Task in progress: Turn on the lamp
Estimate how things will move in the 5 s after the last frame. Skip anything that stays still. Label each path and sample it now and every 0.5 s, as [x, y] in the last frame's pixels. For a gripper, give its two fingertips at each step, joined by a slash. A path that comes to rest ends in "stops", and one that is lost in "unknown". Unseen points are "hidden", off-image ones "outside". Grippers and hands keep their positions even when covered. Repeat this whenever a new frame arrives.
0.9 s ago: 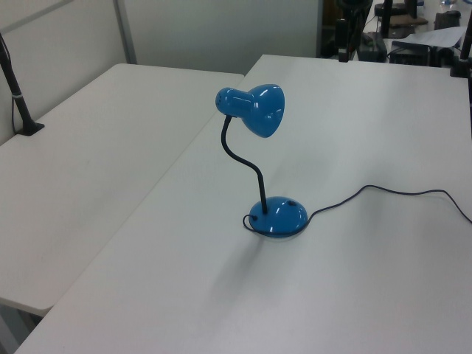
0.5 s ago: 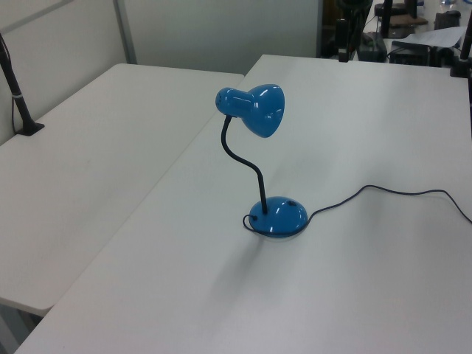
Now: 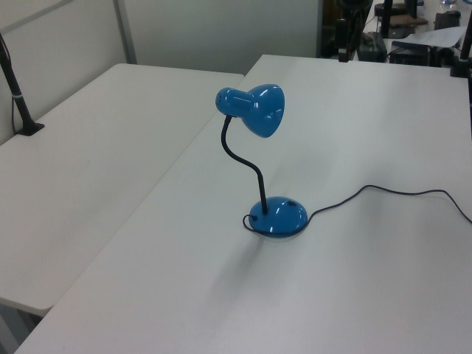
gripper: [354, 47]/[343, 62] [354, 47]/[343, 62] [354, 49]/[343, 63] [349, 60]/[348, 61] [346, 71]/[346, 72] [336, 103]/[336, 103] [327, 139]/[327, 140] [306, 177]/[306, 177] [296, 189]/[297, 189] [290, 194]/[290, 194] [287, 200]/[287, 200]

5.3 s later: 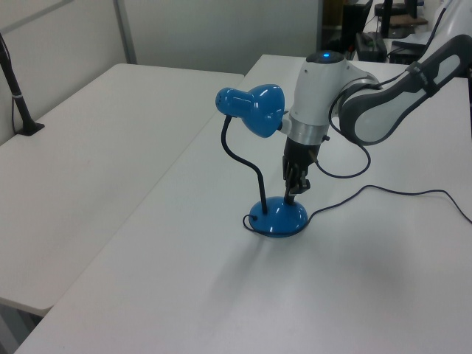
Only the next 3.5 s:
gripper: [287, 201]/[287, 201] [287, 201]/[287, 201] [286, 202]/[286, 202] [288, 195]/[288, 195] [314, 147]/[315, 148] [337, 84]/[337, 85] [346, 63]/[342, 71] [351, 46]/[341, 61]

